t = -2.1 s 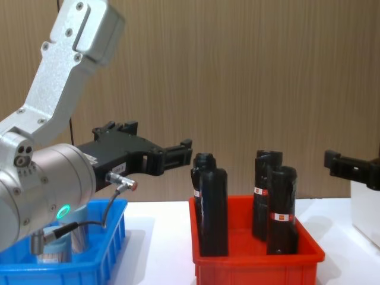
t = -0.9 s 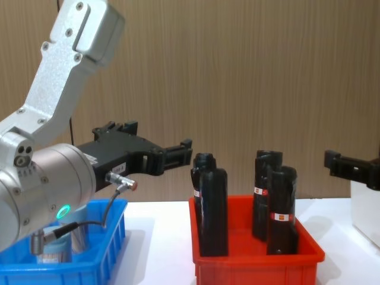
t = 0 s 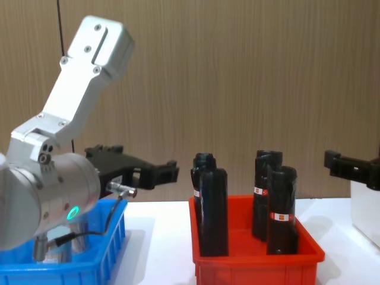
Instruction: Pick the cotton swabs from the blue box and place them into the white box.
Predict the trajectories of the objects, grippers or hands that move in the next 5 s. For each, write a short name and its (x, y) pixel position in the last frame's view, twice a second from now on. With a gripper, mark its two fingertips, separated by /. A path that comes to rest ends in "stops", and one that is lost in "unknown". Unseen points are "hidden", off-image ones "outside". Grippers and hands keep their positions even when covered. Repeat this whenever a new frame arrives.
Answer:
cotton swab jar with blue lid: (55, 252) (55, 252) (55, 252) (55, 252) (55, 252) (55, 252) (55, 252) (57, 252) (62, 240) (80, 204) (126, 165)
left gripper: (119, 153)/(174, 172) (78, 186)/(135, 198) (27, 214)/(84, 222) (0, 222)/(52, 227) (2, 219)/(57, 226) (24, 219)/(74, 227) (37, 226)/(84, 234) (46, 233)/(84, 241) (55, 223)/(83, 229) (73, 184)/(101, 190) (120, 145)/(146, 151)

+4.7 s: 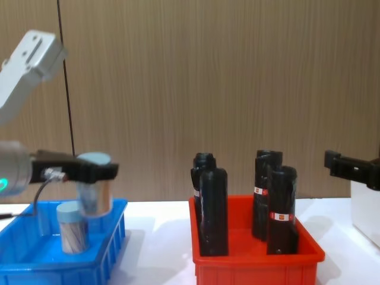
cotton swab jar with blue lid: (94, 185) (147, 153) (194, 139) (231, 128) (242, 124) (245, 123) (246, 122) (246, 122) (246, 122) (245, 122) (243, 120)
left gripper: (88, 165)/(115, 171) (141, 132)/(167, 137) (192, 117)/(215, 120) (232, 105)/(253, 106) (245, 101)/(266, 102) (248, 100)/(269, 101) (249, 100)/(270, 100) stops
right gripper: (328, 160)/(379, 148) (328, 160)/(379, 148) (328, 160)/(379, 148) (326, 161)/(378, 149) (318, 163)/(371, 150) (296, 167)/(345, 155) (275, 157)/(322, 149) (261, 146)/(305, 141) (241, 149)/(284, 144) (232, 148)/(264, 144) (227, 145)/(251, 142)

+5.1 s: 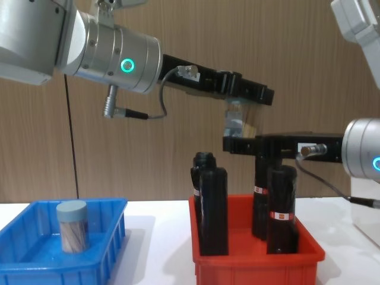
cotton swab jar with blue lid: (243, 119) (242, 113) (260, 115) (305, 127) (349, 140) hidden hidden hidden hidden hidden hidden
left gripper: (249, 96)/(271, 97) (239, 97)/(274, 99) (233, 98)/(275, 100) (233, 98)/(275, 100) (233, 98)/(275, 100) (233, 98)/(275, 100) (233, 98)/(275, 100) (233, 98)/(275, 100) (233, 98)/(275, 100) (223, 105)/(265, 111) (205, 116)/(247, 127)
right gripper: (226, 144)/(251, 141) (224, 139)/(249, 135) (243, 140)/(266, 136) (292, 151)/(310, 146) (341, 162)/(354, 157) outside outside outside outside outside outside

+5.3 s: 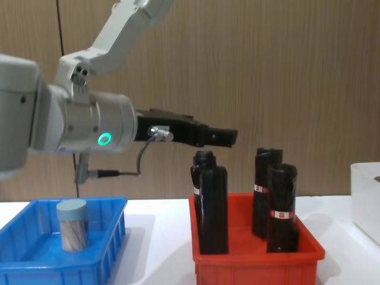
left gripper: (190, 122)/(234, 138) (162, 129)/(210, 149) (137, 130)/(191, 151) (134, 131)/(188, 152) stops
right gripper: outside (334, 162)/(379, 151) (328, 160)/(379, 148) (328, 162)/(379, 152) (323, 171)/(375, 161) (311, 177)/(359, 168) (295, 174)/(340, 167) (280, 172)/(323, 166) (271, 172)/(309, 166) (268, 175)/(299, 168) (265, 180)/(290, 173)

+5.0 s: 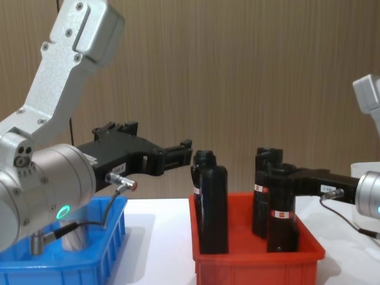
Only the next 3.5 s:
black garbage bag roll: (282, 210) (280, 209) (286, 174) (324, 139) (371, 103) hidden hidden hidden
right gripper: (265, 180)/(290, 173) (264, 184)/(283, 178) (269, 140)/(290, 133) (307, 101)/(330, 96) (354, 64)/(379, 59) outside outside outside

